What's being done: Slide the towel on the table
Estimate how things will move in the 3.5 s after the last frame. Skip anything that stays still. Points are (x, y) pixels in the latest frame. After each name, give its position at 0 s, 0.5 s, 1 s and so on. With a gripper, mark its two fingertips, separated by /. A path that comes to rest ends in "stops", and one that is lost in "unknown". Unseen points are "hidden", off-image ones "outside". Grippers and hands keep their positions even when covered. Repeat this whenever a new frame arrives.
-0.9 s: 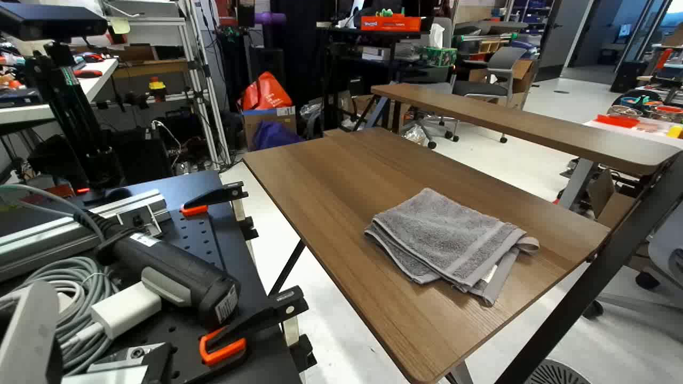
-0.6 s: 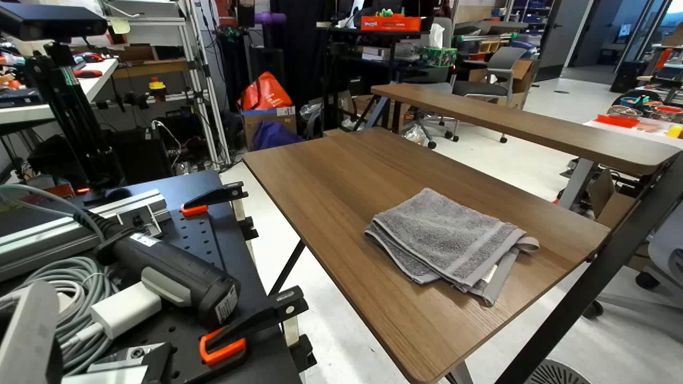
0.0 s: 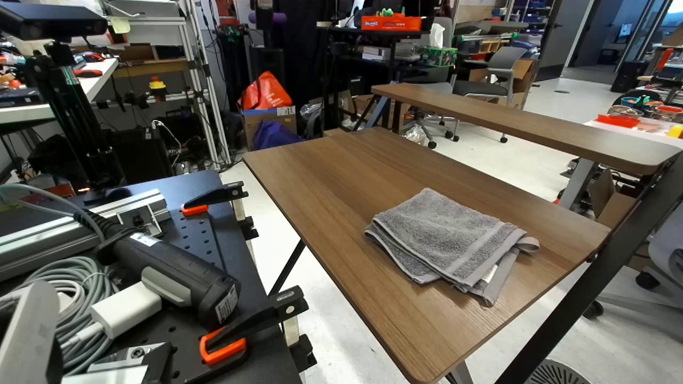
gray folded towel: (448, 241) (448, 241) (448, 241) (448, 241) (448, 241) (445, 232) (419, 210) (381, 180)
gripper: (265, 28)/(259, 11) (337, 90)/(331, 69) (393, 165)/(391, 136) (435, 210)/(433, 175) (450, 240)/(450, 203) (439, 255)/(441, 219) (413, 224)/(413, 195) (374, 193)/(371, 171)

